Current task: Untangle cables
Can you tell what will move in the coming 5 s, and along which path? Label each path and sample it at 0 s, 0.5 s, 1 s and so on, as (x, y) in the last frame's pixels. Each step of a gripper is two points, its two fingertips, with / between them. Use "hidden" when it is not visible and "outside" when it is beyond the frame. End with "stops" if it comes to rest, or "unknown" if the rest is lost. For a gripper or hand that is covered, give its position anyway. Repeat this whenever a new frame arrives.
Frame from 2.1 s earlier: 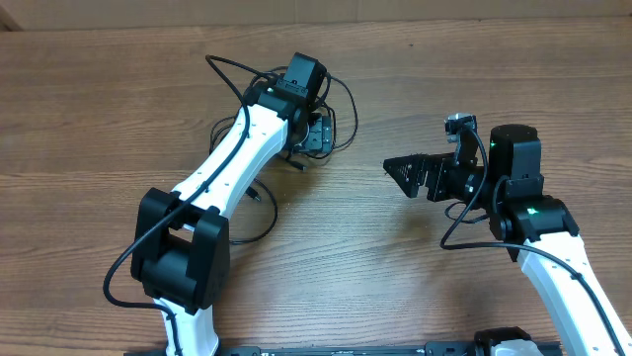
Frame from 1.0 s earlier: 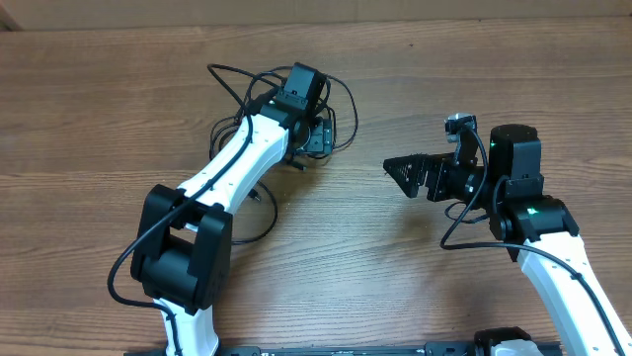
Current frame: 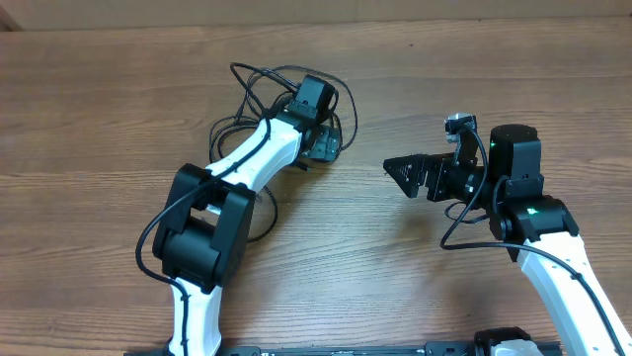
black cable with silver plug: (269, 164) (269, 164) (269, 164) (269, 164) (273, 160) (282, 143) (269, 126) (252, 109) (245, 90) (264, 89) (288, 93)
robot's left gripper: (283, 138)/(325, 145) (286, 140)/(327, 152) (292, 131)/(329, 143) (307, 137)/(315, 140) (313, 119)/(313, 119) (297, 9)/(297, 9) outside outside outside (242, 14)/(242, 14) outside

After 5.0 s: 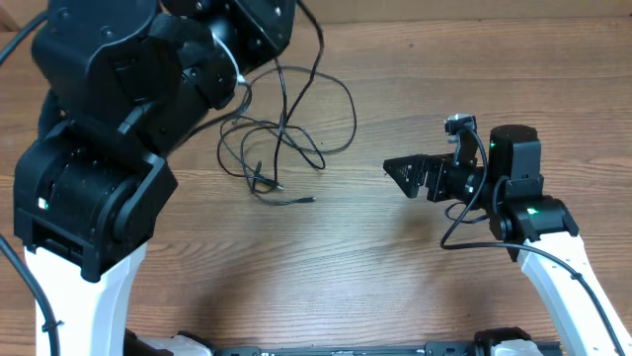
black cable with silver plug: (288, 93) (258, 79) (236, 82) (214, 85) (247, 99) (279, 112) (312, 126) (316, 125) (317, 133) (347, 151) (435, 159)
robot's left gripper: outside outside outside outside outside (286, 25)/(286, 25) (320, 40)/(320, 40) (327, 46)/(327, 46) (318, 44)/(319, 44) (257, 83)/(277, 76) (272, 107)/(290, 104)
robot's right gripper: (387, 164)/(420, 161) (387, 164)/(420, 161) (387, 164)/(420, 161) (386, 156)/(419, 151) (370, 155)/(381, 132) (342, 171)/(352, 141) (327, 166)/(341, 134) (321, 139)/(332, 122) (324, 135)/(324, 135) (374, 115)/(374, 115) (462, 87)/(462, 87)

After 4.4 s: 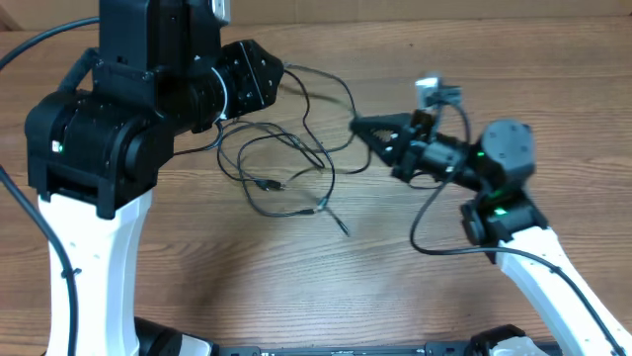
black cable with silver plug: (330, 149) (418, 158) (506, 166) (555, 191) (562, 216) (563, 225) stops
robot's left gripper: (259, 76)/(280, 69) (271, 102)/(289, 99) (279, 119)/(290, 118) (275, 121)/(295, 120) (275, 121)/(295, 120) (267, 111)/(303, 110) (228, 107)/(287, 102) (190, 107)/(249, 94) (191, 112)/(250, 101) stops
robot's right gripper: (356, 121)/(356, 121) (444, 92)/(444, 92) (587, 109)/(587, 109) outside outside outside (419, 132)/(446, 128) (325, 161)/(352, 141) (309, 162)/(335, 144) (306, 165)/(316, 158) (322, 164)/(322, 164)

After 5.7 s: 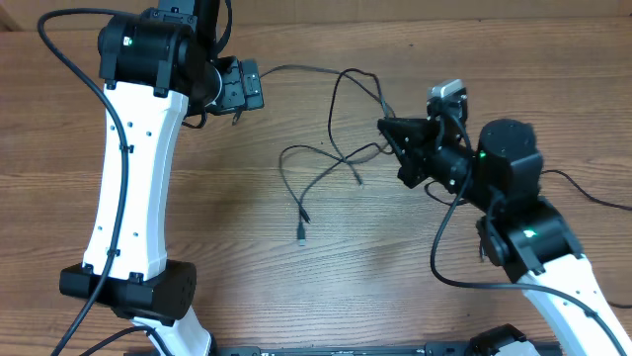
black USB cable: (351, 141) (390, 118) (427, 95) (483, 101) (535, 124) (531, 124) (503, 111) (515, 110) (545, 122) (557, 142) (559, 155)
thin black cable: (317, 133) (322, 133) (322, 127) (329, 134) (331, 138) stops
robot's right gripper: (383, 122)/(383, 122) (430, 73)/(430, 73) (515, 36)/(515, 36) (564, 35)/(564, 35) outside (596, 47)/(596, 47) (556, 39)/(556, 39) (563, 27)/(563, 27) outside outside (552, 73)/(583, 87)

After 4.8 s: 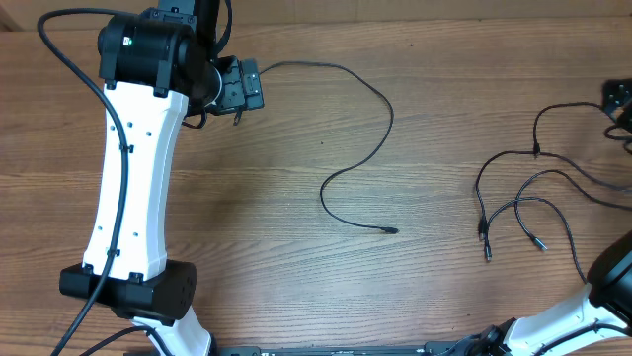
thin black cable: (330, 139) (330, 139) (330, 139) (330, 139) (329, 139) (328, 139) (332, 131) (358, 92) (390, 58) (431, 54) (476, 66)
robot's right gripper: (606, 81)/outside (481, 75)/(512, 84) (422, 98)/(450, 105) (394, 107)/(420, 113) (363, 112)/(388, 116) (363, 120)/(364, 120) (376, 110)/(376, 110) (409, 32)/(409, 32) outside outside outside

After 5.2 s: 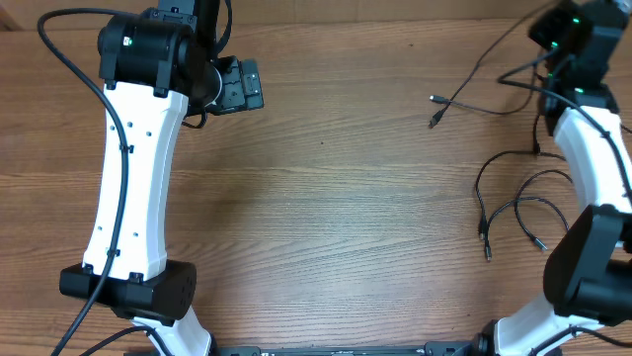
thin black cable: (494, 71) (528, 104) (534, 101) stops
robot's right gripper: (574, 9)/(574, 9) (603, 37)/outside (575, 31)/(610, 59) (464, 35)/(506, 41) (388, 81)/(429, 80) stops

